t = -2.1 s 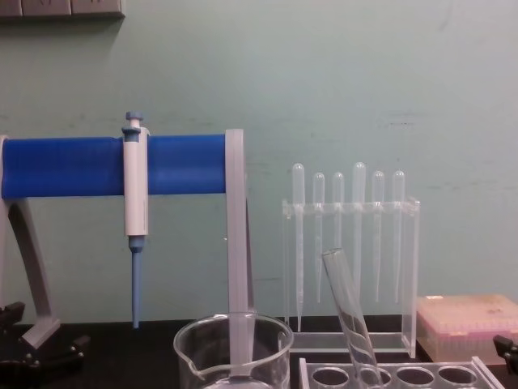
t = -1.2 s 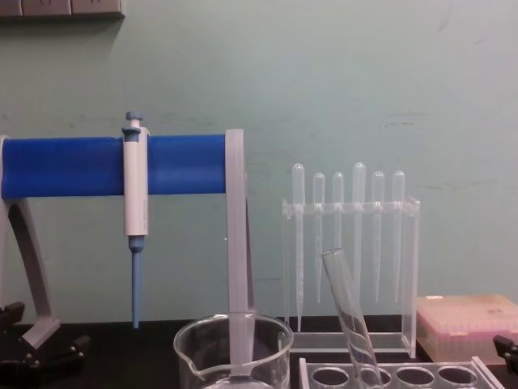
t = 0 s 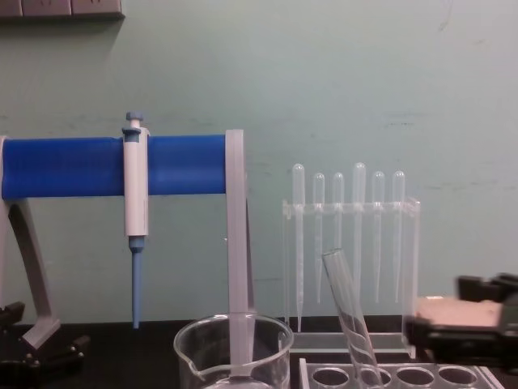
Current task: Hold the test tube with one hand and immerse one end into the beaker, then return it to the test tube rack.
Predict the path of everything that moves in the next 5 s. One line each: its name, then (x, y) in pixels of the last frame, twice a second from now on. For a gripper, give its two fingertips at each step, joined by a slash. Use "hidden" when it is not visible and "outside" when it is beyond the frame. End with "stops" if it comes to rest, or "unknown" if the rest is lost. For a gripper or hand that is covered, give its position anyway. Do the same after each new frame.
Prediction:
glass test tube: (360, 345) (360, 345) (360, 345) (361, 345) (368, 310) (375, 266) (378, 249) stops
robot's right gripper: (421, 333)/(469, 289) (330, 337)/(376, 289) (308, 326)/(350, 287) (322, 320)/(343, 301) (344, 242)/(357, 235) (353, 193)/(367, 188) stops

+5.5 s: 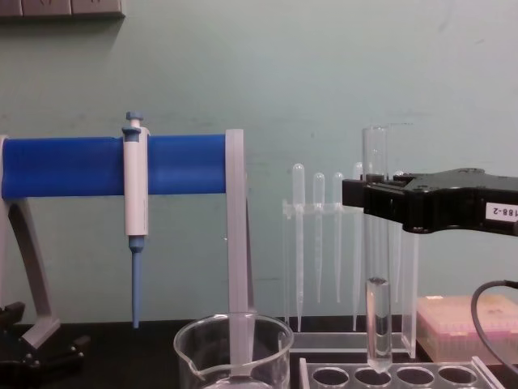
glass test tube: (377, 250) (377, 250) (377, 250) (377, 250) (344, 224) (294, 243) (249, 304) (232, 329) stops
robot's right gripper: (352, 194)/(365, 189) (352, 194)/(365, 189) (352, 194)/(365, 189) (352, 194)/(365, 189) (341, 185)/(354, 180) (231, 143)/(246, 139) (204, 244)/(218, 237) (209, 290)/(224, 282) stops

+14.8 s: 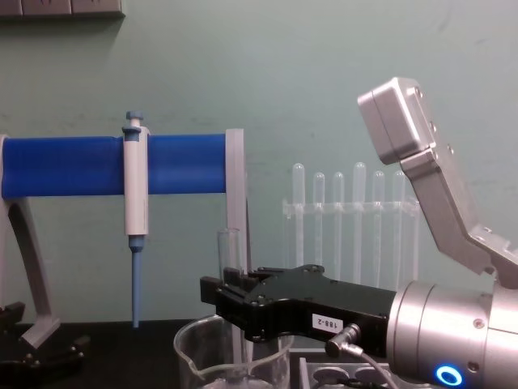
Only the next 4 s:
glass test tube: (234, 332) (233, 314) (256, 143) (309, 204) (362, 265) (367, 308) (362, 338) (361, 345) (361, 345)
robot's right gripper: (209, 289)/(224, 281) (208, 265)/(222, 258) (235, 85)/(251, 83) (333, 135)/(346, 132) (347, 216)/(360, 211) (341, 261)/(354, 254) (331, 299)/(345, 288) (361, 324)/(400, 293) (489, 302)/outside

